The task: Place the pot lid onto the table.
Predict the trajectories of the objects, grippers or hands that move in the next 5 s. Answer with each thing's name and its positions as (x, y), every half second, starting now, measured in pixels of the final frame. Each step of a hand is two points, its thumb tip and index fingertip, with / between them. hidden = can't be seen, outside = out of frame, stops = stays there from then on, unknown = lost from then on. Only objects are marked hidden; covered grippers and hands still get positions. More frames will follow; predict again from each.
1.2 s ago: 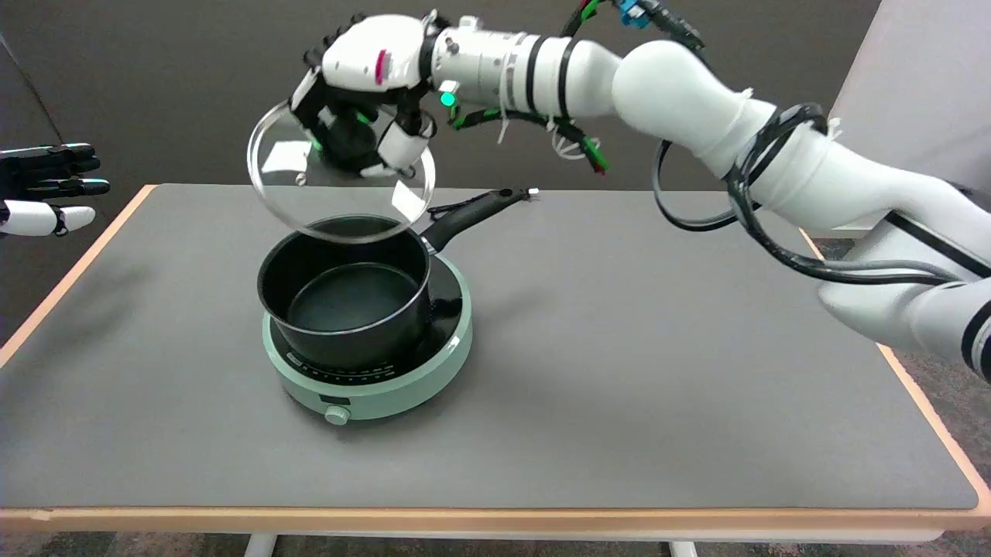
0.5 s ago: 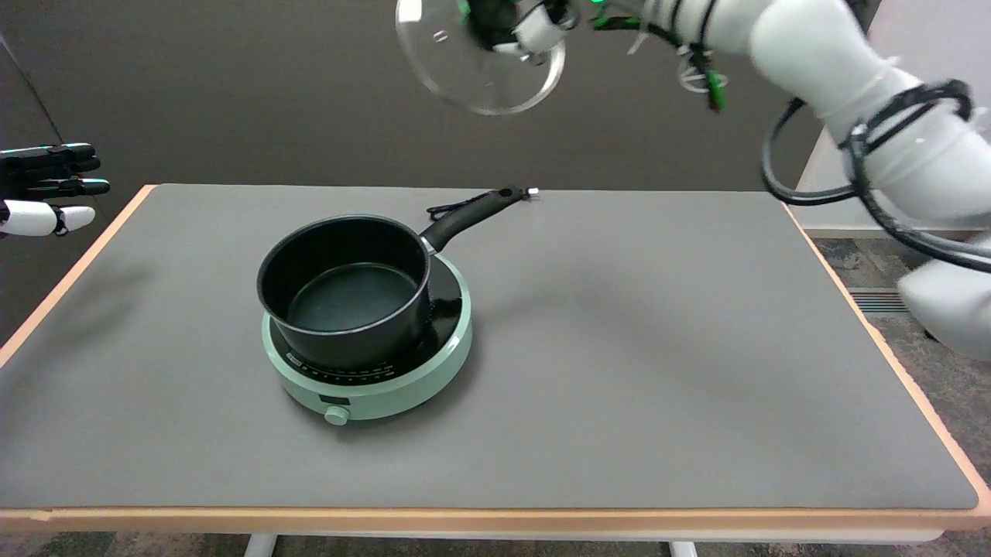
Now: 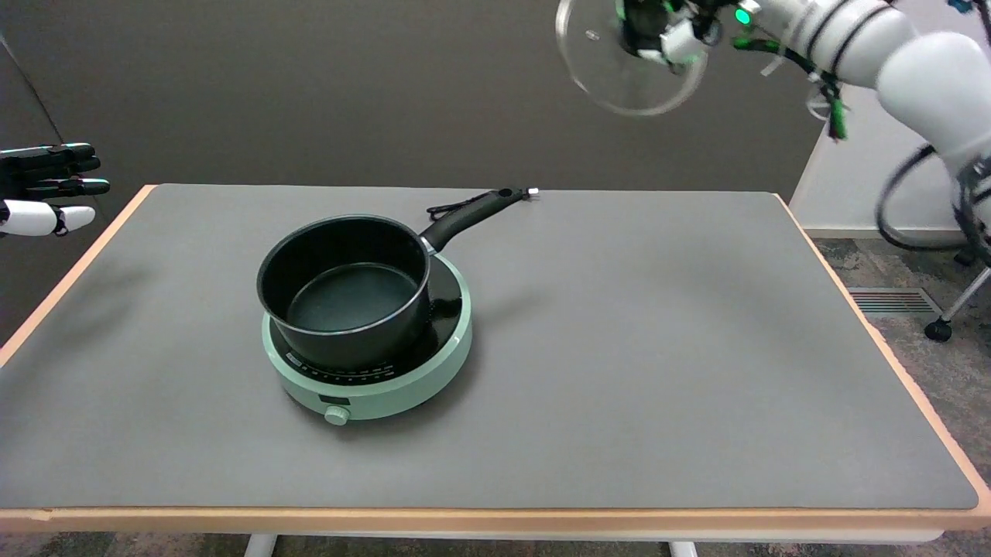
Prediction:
round glass pot lid: (633, 43) (655, 102) (677, 161) (698, 220) (653, 227) (614, 236) (589, 248) (574, 260) (561, 266) (554, 270) (551, 272)
right robot hand: (647, 54)/(633, 45) (667, 110)/(653, 101) (686, 167)/(674, 157) (706, 223)/(694, 213) (664, 230)/(649, 221) (625, 237)/(610, 230) (598, 248)/(585, 241) (582, 259)/(569, 253) (569, 265)/(555, 258) (556, 264)/(540, 245) (547, 261)/(526, 227)

